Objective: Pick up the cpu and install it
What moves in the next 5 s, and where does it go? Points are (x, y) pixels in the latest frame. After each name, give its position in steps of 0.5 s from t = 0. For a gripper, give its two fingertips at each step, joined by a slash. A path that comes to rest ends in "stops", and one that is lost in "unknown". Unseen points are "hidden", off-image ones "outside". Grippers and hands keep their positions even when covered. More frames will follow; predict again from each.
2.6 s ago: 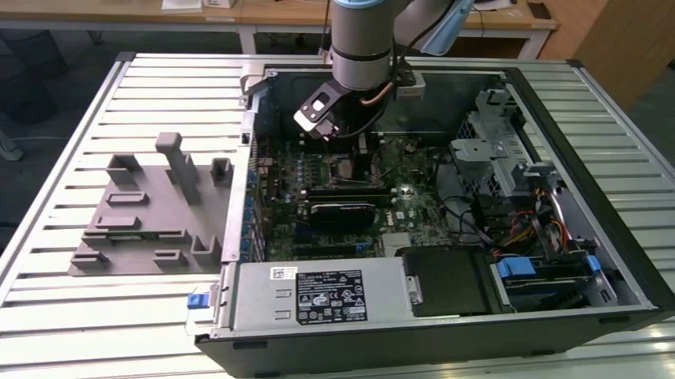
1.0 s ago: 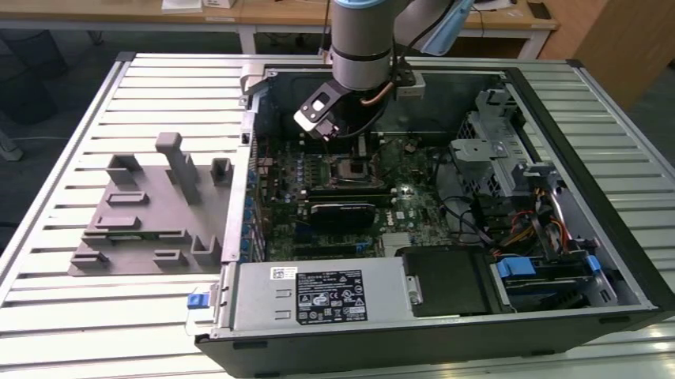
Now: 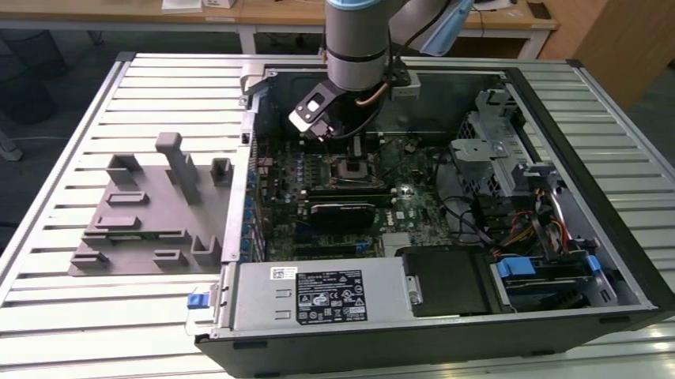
gripper: (352, 172)/(352, 172) (352, 173)/(352, 173) (352, 173)/(352, 173) (353, 170)/(352, 170) (353, 163)/(353, 163) (354, 157)/(354, 157) stops

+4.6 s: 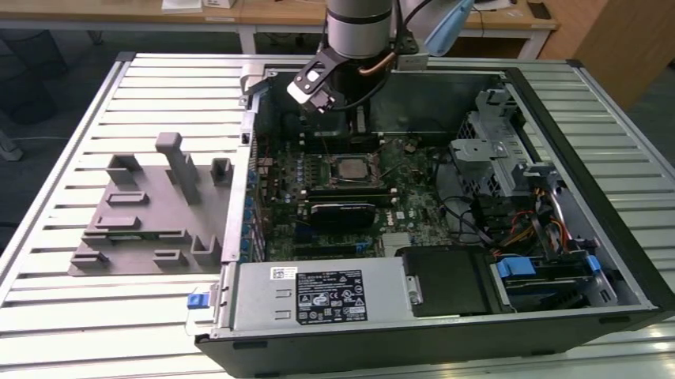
gripper: (355, 154)/(355, 153) (355, 152)/(355, 151) (355, 149)/(355, 149) (356, 146)/(356, 146) (356, 144)/(356, 144) (357, 144)/(356, 144) (361, 144)/(361, 144) (368, 144)/(368, 144) (377, 144)/(377, 144) (387, 144)/(387, 144) (397, 144)/(397, 143)

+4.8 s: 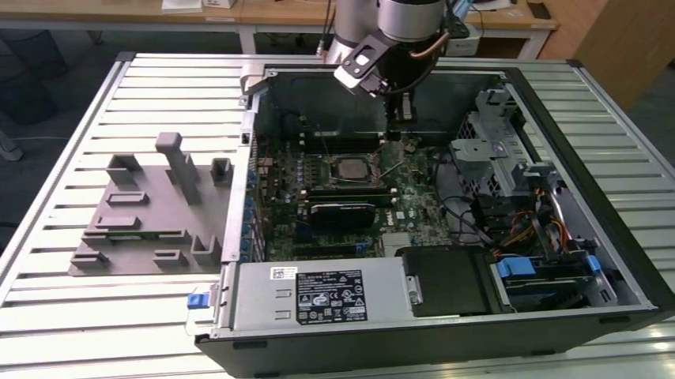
gripper: (393, 144)/(393, 144) (403, 144)/(403, 143) (411, 144)/(411, 144) (412, 146)/(412, 146) (411, 150)/(411, 150) (409, 154)/(409, 154) (409, 155)/(409, 155) (409, 155)/(409, 155) (405, 155)/(405, 155) (399, 155)/(399, 155) (391, 155)/(391, 155)

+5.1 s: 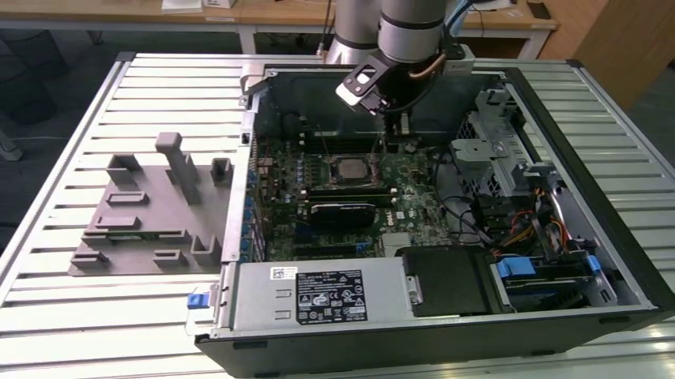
metal CPU socket cover: (378, 154) (370, 158) (363, 162) (356, 167) stops
gripper: (389, 155)/(389, 155) (381, 155)/(380, 155) (371, 156)/(371, 155) (362, 156)/(362, 155) (355, 157)/(355, 156) (354, 161)/(354, 160) stops

